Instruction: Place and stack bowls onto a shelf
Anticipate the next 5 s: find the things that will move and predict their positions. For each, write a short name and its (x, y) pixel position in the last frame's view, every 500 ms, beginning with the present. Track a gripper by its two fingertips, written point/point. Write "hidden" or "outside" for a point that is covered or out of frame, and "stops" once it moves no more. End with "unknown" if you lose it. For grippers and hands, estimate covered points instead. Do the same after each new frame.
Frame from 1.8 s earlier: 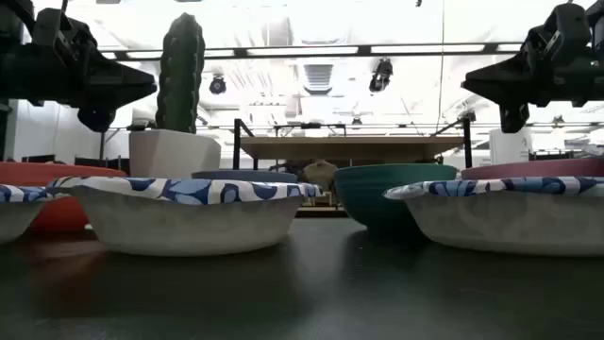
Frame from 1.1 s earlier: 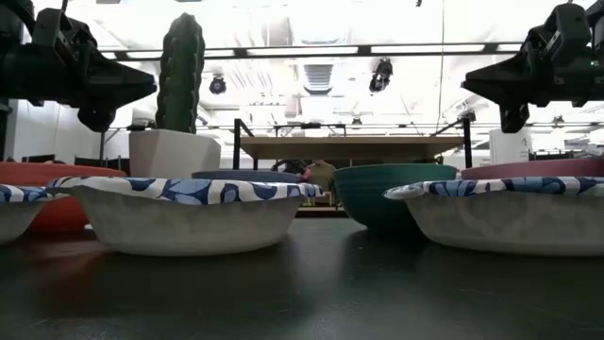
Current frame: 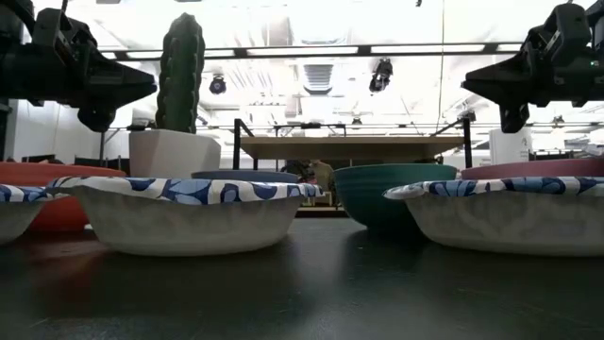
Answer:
left gripper: (157, 88)/(154, 77) (157, 88)/(154, 77) (157, 88)/(154, 77) (157, 86)/(154, 75) (157, 84)/(154, 71) (150, 56)/(145, 41) (140, 21)/(135, 3) outside outside outside outside
right gripper: (462, 85)/(466, 75) (462, 85)/(466, 75) (462, 85)/(466, 75) (463, 78)/(468, 67) (465, 69)/(470, 58) (454, 49)/(459, 38) (441, 27)/(444, 16) (398, 59)/(399, 50) (376, 92)/(374, 84) (388, 116)/(383, 110) (373, 134)/(365, 127)

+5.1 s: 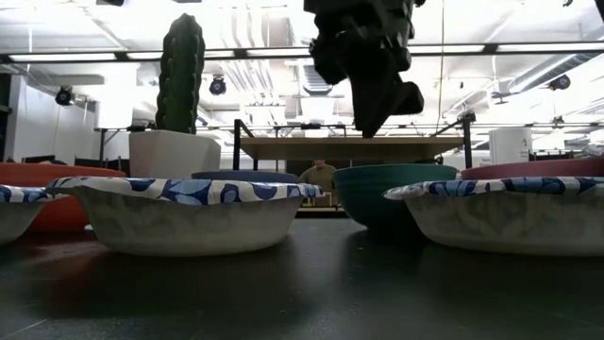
green ribbed bowl: (394, 196) (394, 196) (392, 191) (380, 166) (342, 91) (311, 77) (303, 104) (297, 114) (296, 116) (290, 117) (287, 117)
right gripper: (368, 138)/(360, 129) (363, 151)/(345, 144) (351, 175)/(334, 168) (346, 145)/(337, 143) (322, 70)/(317, 67) (299, 64)/(295, 60) (290, 96)/(286, 92) (283, 110)/(279, 106) stops

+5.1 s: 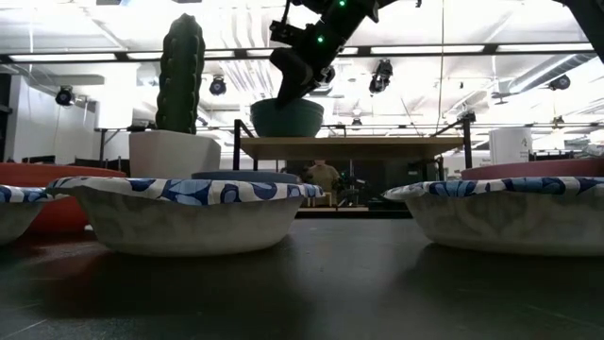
blue-patterned paper bowl: (186, 214) (186, 214) (186, 214) (186, 214) (186, 214) (186, 214) (186, 214) (186, 214) (208, 188) (263, 122) (313, 68)
left gripper: outside outside outside outside outside outside outside outside (165, 181)/(152, 172) (204, 125)/(194, 120) (245, 79)/(238, 76)
right gripper: (285, 110)/(277, 108) (288, 90)/(277, 87) (306, 64)/(296, 60) (348, 60)/(344, 51) (394, 43)/(397, 33) (410, 28)/(416, 19) (413, 26)/(420, 16) (417, 23)/(423, 13) (422, 23)/(429, 12) (429, 27)/(438, 13) (435, 28)/(445, 14)

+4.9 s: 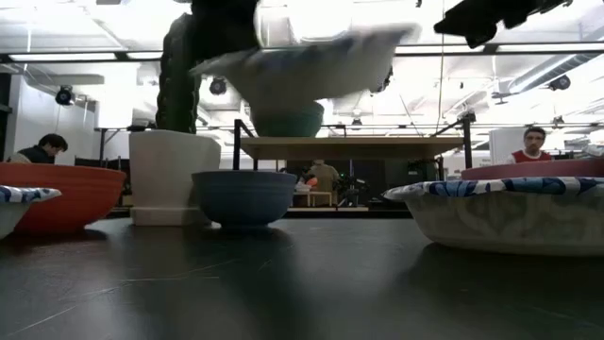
blue-patterned paper bowl: (307, 69) (337, 67) (368, 64) (389, 85) (392, 109) (391, 117) (391, 121) (392, 125) stops
left gripper: (236, 80)/(228, 77) (281, 75)/(275, 72) (326, 70)/(322, 66) (354, 83)/(351, 80) (359, 102)/(356, 99) (351, 100)/(348, 96) (341, 87)/(335, 84) (330, 73)/(323, 71) (285, 77)/(278, 76) (256, 145)/(247, 142) (238, 178)/(233, 175)
right gripper: (434, 29)/(444, 14) (440, 24)/(445, 13) (445, 19)/(446, 13) (450, 22)/(449, 17) (451, 31)/(450, 25) (451, 35)/(450, 30) stops

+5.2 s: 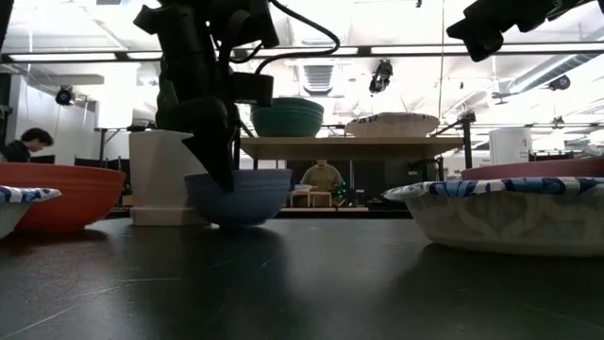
blue ribbed bowl: (238, 196) (263, 105) (281, 62) (279, 77) (283, 99) (284, 101) (284, 101) (284, 101) (284, 103) (284, 109) (282, 109)
left gripper: (230, 192)/(227, 188) (252, 85)/(250, 80) (284, 52)/(282, 48) (282, 67)/(280, 63) (287, 91)/(285, 87) (292, 80)/(290, 75) (312, 44)/(316, 36) (327, 77)/(332, 71) (327, 92)/(331, 86) (326, 91)/(331, 85) (321, 45)/(326, 37)

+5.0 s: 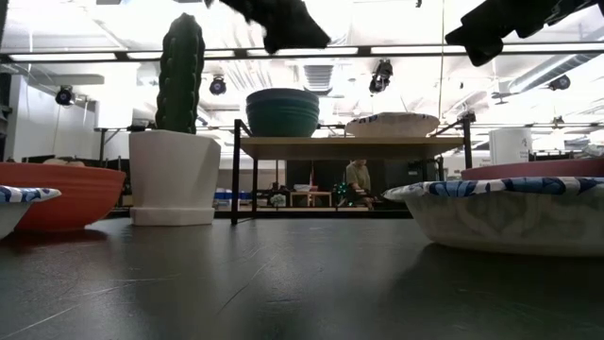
pink ribbed bowl: (538, 194) (538, 194) (538, 194) (538, 194) (526, 192) (463, 156) (347, 55) (302, 39) (297, 70) (291, 74) (292, 76)
left gripper: (325, 48)/(330, 40) (266, 3)/(267, 2) (241, 3)/(242, 1) (243, 11)/(245, 6) (246, 18)/(248, 12) (239, 15)/(241, 10) (219, 3)/(221, 2) (193, 1)/(195, 0) (181, 0)/(183, 0) stops
right gripper: (447, 43)/(445, 37) (439, 73)/(445, 53) (450, 106)/(447, 85) (484, 148)/(476, 139) (480, 177)/(485, 177) (438, 140)/(441, 138) (329, 30)/(333, 29) (289, 22)/(293, 23) (288, 59)/(291, 60) (281, 64)/(284, 66) (282, 65)/(286, 67)

